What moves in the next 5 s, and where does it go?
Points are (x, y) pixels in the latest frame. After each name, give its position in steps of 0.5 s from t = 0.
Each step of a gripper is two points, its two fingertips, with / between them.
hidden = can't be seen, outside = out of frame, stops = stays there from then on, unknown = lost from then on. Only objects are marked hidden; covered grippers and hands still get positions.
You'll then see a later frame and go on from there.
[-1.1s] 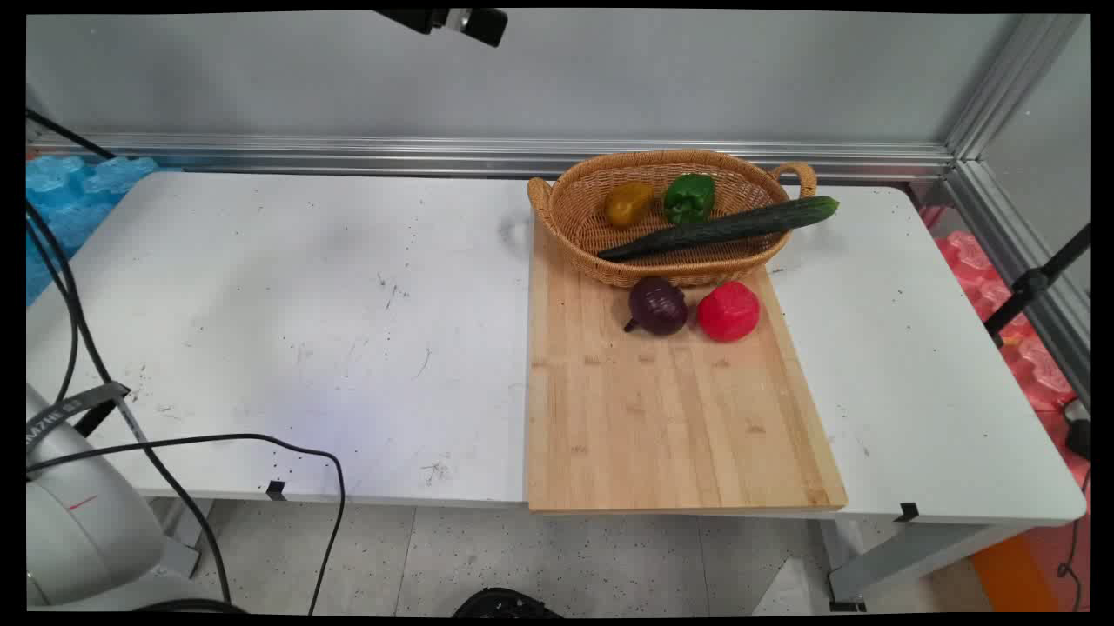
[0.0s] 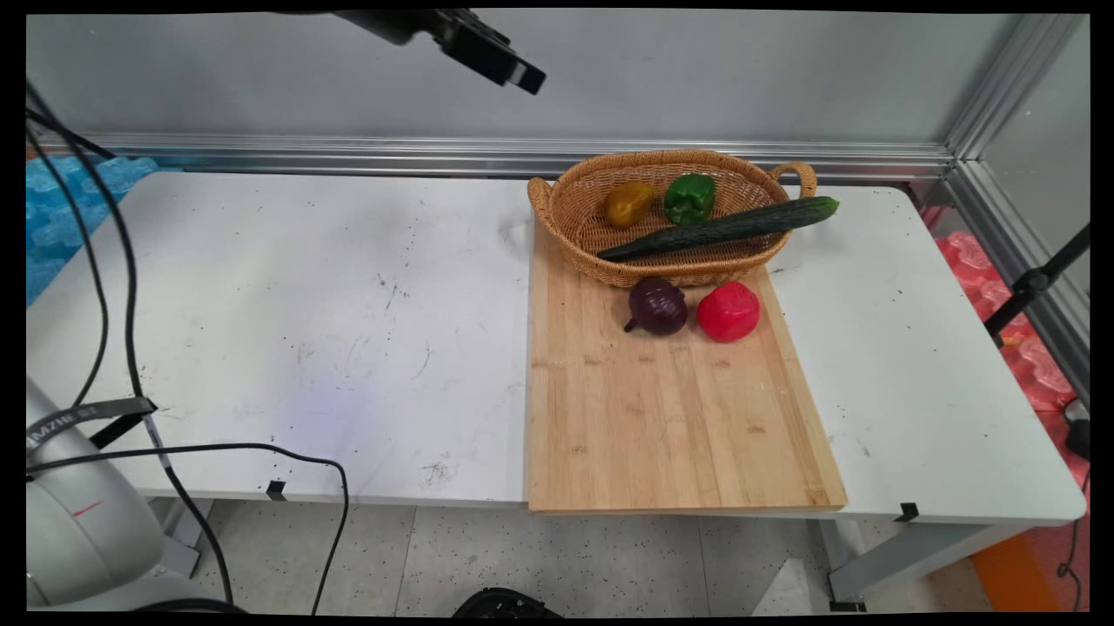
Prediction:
yellow-brown potato: (630, 203) (630, 203) (630, 203) (630, 203) (630, 203) (631, 204) (631, 200) (625, 175) (624, 157) (619, 176) (598, 217)
robot gripper: (538, 87)/(519, 75) (570, 113)/(560, 99) (600, 140)/(597, 124) (625, 170)/(612, 154) (644, 197)/(621, 180) (648, 211)/(622, 191) (646, 208)/(621, 188) (638, 186)/(616, 164) (630, 174)/(612, 143) (612, 201)/(603, 156) (582, 243)/(587, 191)

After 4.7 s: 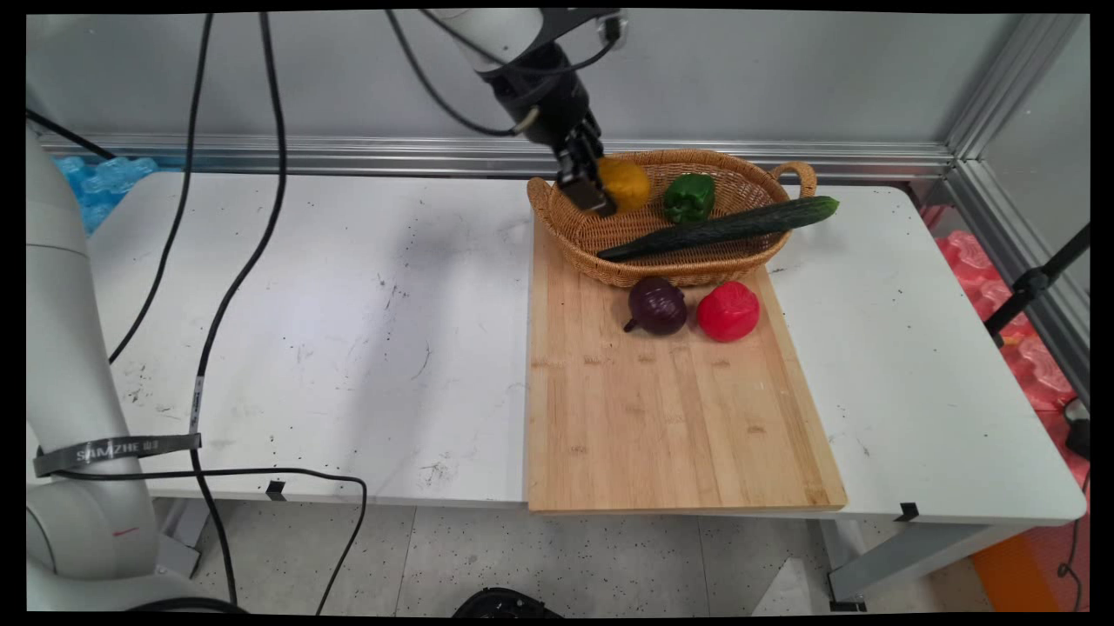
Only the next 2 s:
yellow-brown potato: (618, 183) (587, 235) (580, 273) (579, 308) (578, 329)
robot gripper: (606, 210)/(601, 160) (571, 260)/(580, 206) (562, 295)/(578, 245) (560, 327)/(581, 282) (559, 346)/(583, 304)

